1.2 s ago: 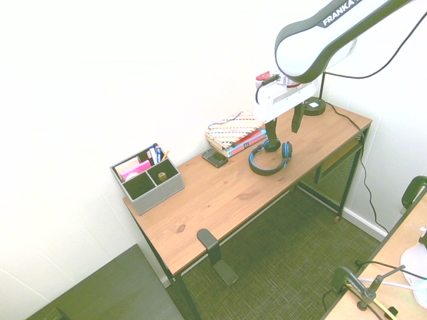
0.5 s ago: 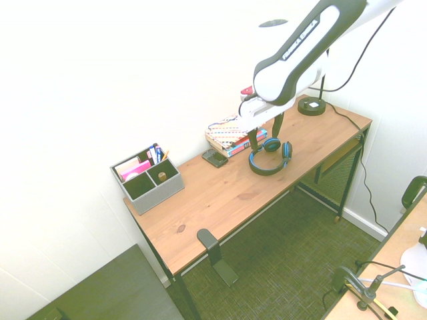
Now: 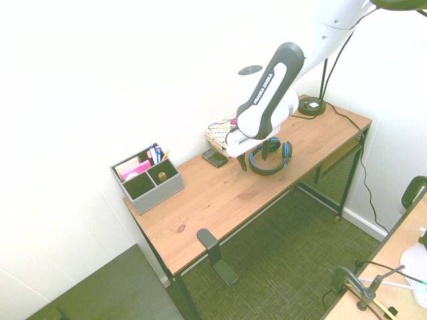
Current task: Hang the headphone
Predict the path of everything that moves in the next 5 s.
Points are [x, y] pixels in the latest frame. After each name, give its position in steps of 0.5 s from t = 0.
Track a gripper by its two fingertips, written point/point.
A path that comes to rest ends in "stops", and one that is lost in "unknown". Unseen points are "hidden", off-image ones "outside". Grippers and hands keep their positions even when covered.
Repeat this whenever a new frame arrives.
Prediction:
black and blue headphones: [270, 157] [270, 157] [270, 157] [270, 158] [268, 178] [265, 214] [261, 251] [251, 272] [242, 278] [238, 282] [233, 285]
robot gripper: [245, 171]/[265, 160] [247, 173]/[261, 165] [249, 175]/[258, 170] [250, 174]/[255, 170] [248, 191]/[252, 189] [244, 226]/[248, 223] [239, 261]/[243, 258] [227, 281]/[232, 278] [217, 285]/[226, 280] [210, 279]/[232, 265] [214, 239]/[236, 223]

